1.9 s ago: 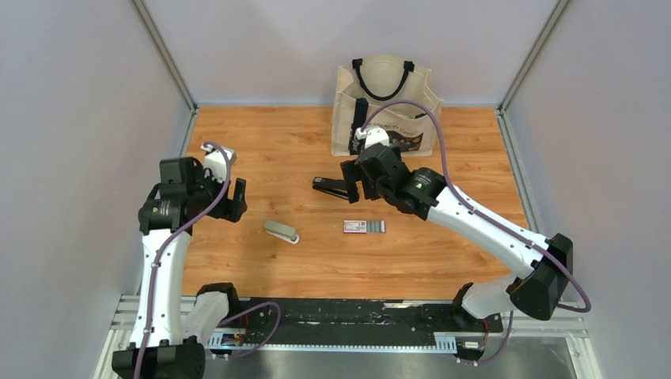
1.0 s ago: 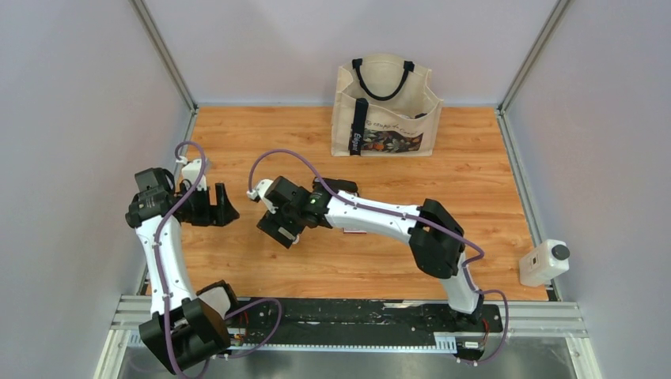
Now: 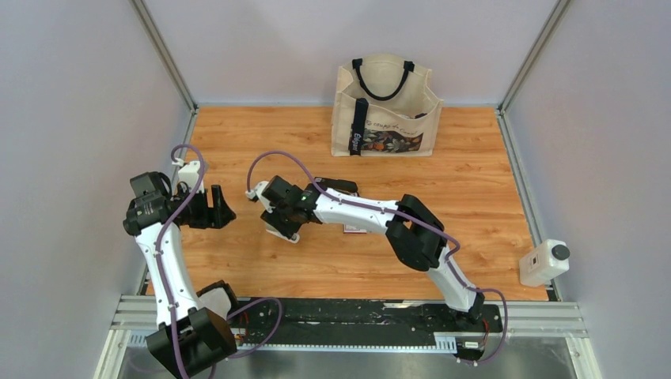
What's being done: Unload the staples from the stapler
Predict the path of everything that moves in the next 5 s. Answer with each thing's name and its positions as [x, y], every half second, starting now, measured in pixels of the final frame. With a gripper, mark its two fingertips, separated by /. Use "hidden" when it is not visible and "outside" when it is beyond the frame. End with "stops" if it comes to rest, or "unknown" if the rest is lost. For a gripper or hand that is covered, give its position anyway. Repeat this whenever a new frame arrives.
grey-green and white stapler: [281, 231] [282, 225] [277, 197] [278, 199] [278, 201] [278, 203] [279, 205] [281, 209] stops
robot's left gripper: [215, 214]/[235, 215] [220, 209]/[242, 214] [245, 210]/[260, 224] [256, 214]/[267, 231] [261, 211]/[271, 228] [265, 215]/[271, 225] [265, 218]/[267, 222] [257, 211]/[259, 213] [257, 210]/[259, 212] [259, 211]/[262, 217] [253, 204]/[263, 216]
robot's right gripper: [285, 232]/[291, 223] [285, 222]/[291, 217] [286, 198]/[293, 194] [289, 206]/[297, 203] [286, 205]/[293, 203] [285, 208]/[292, 206] [287, 213]/[293, 212] [288, 227]/[295, 225] [293, 231]/[300, 228] [290, 228]/[296, 225] [290, 216]/[298, 213]

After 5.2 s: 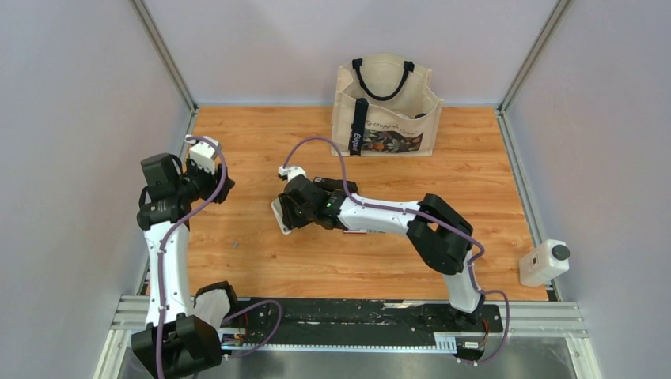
grey-green and white stapler: [282, 215] hidden hidden [257, 227] [257, 227] [257, 227] hidden hidden [257, 227] stops
black stapler: [335, 188] [335, 188] [335, 188] [335, 188] [335, 188] [332, 188] [322, 193] [311, 202] stops
robot's left gripper: [221, 176]/[235, 182] [219, 180]/[237, 186] [220, 183]/[237, 188] [246, 190]/[265, 200] [265, 197]/[281, 211] [267, 214]/[281, 231] [266, 220]/[278, 238] [259, 225]/[268, 241] [261, 211]/[273, 229] [262, 210]/[278, 230] [270, 215]/[286, 232]
robot's right gripper: [286, 221]/[293, 217] [259, 231]/[271, 224] [264, 238]/[285, 224] [320, 180]/[345, 167] [337, 196]/[357, 179] [341, 195]/[352, 186] [324, 199]/[331, 195] [316, 211]/[323, 208] [303, 206]/[319, 198] [312, 208]/[317, 206] [318, 208]/[325, 206]

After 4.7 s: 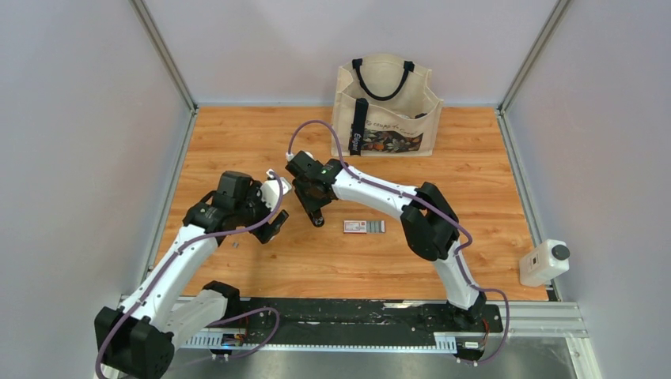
black stapler: [310, 204] [311, 204] [311, 203] [312, 201] [313, 197] [313, 192] [313, 187] [316, 197] [319, 206] [323, 215] [323, 213]
robot's left gripper: [263, 212]/[279, 231] [276, 214]/[291, 231] [285, 212]/[300, 227] [293, 209]/[306, 225] [299, 210]/[310, 224] [302, 212]/[309, 222] [299, 213]/[303, 218] [287, 206]/[289, 209] stops
robot's right gripper: [312, 208]/[318, 205] [320, 206]/[327, 204] [317, 198]/[324, 197] [318, 190]/[325, 190] [319, 193]/[326, 193] [322, 191]/[328, 192] [320, 195]/[327, 196] [327, 218]/[333, 217] [335, 231]/[340, 228] [338, 242]/[344, 239] [341, 244]/[347, 241]

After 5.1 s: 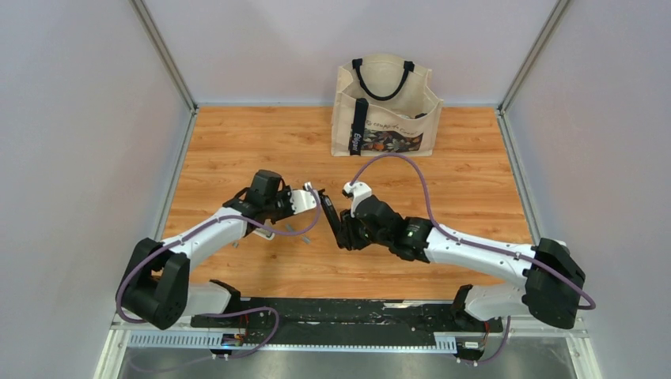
black stapler: [323, 213] [342, 209] [352, 240] [356, 253] [356, 253] [355, 253] [348, 252] [347, 242] stops
robot's left gripper: [287, 205]/[288, 206] [295, 207]/[301, 221] [288, 205]/[295, 220] [287, 208]/[293, 222] [287, 209]/[293, 223] [286, 210]/[292, 223] [285, 210]/[291, 224] [284, 210]/[290, 223] stops
robot's right gripper: [339, 237]/[345, 234] [335, 193]/[341, 191] [327, 184]/[330, 183] [348, 253]/[366, 238] [356, 253]/[372, 240] [359, 246]/[364, 242] [354, 243]/[354, 243] [334, 226]/[334, 226] [328, 215]/[342, 205] [329, 230]/[346, 218] [330, 240]/[348, 225]

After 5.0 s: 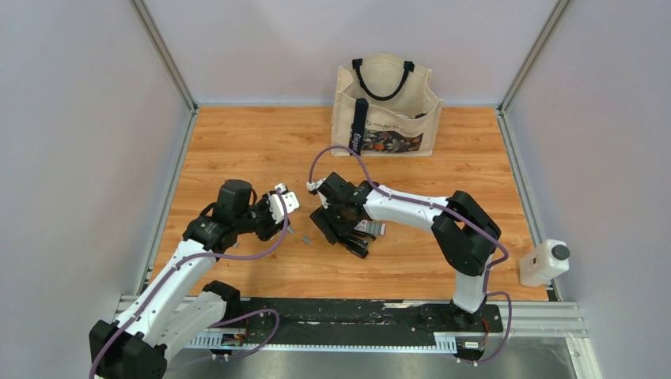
black stapler: [349, 239] [347, 243] [331, 215] [309, 198] [300, 198] stops
robot's left gripper: [280, 213]/[286, 226] [279, 212]/[285, 225] [279, 212]/[285, 225] [276, 216]/[282, 229] [277, 219]/[282, 232] [283, 219]/[285, 232] [290, 222]/[287, 236] [296, 228]/[287, 244] [295, 228]/[284, 241] [295, 228]/[286, 236] [295, 230]/[290, 235]
robot's right gripper: [330, 241]/[348, 225] [334, 240]/[340, 234] [319, 210]/[327, 203] [299, 195]/[307, 189] [281, 192]/[301, 179] [321, 169]/[345, 160] [349, 193]/[375, 183] [362, 191]/[387, 182] stops

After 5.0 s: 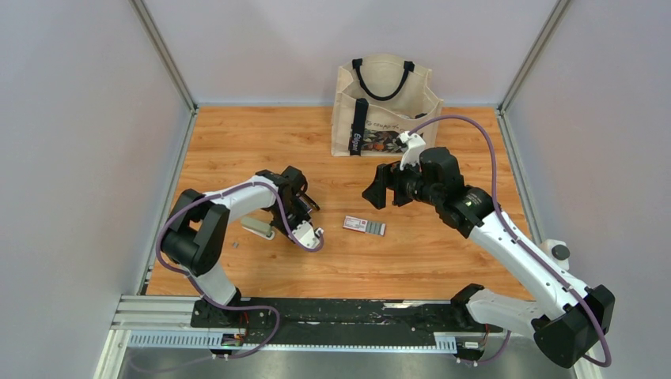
strip of staples: hidden hidden hidden hidden [329, 172] [330, 160] [332, 157] [333, 156] [333, 156] [356, 176] [385, 188]
robot's left gripper: [295, 230]/[291, 235] [298, 230]/[293, 234] [295, 232]/[294, 233] [303, 223]/[302, 224] [332, 164]/[332, 165] [331, 148]/[331, 148] [335, 148]/[335, 148] [335, 148]/[335, 148] [335, 148]/[335, 148] [338, 145]/[336, 150] [340, 179]/[348, 197]
robot's right gripper: [364, 194]/[386, 185] [364, 196]/[387, 188] [365, 197]/[387, 189] [364, 198]/[386, 190] [355, 192]/[373, 182] [345, 180]/[357, 170] [334, 165]/[343, 158] [331, 162]/[335, 159] [331, 161]/[332, 160] [349, 178]/[351, 177] [389, 194]/[391, 194]

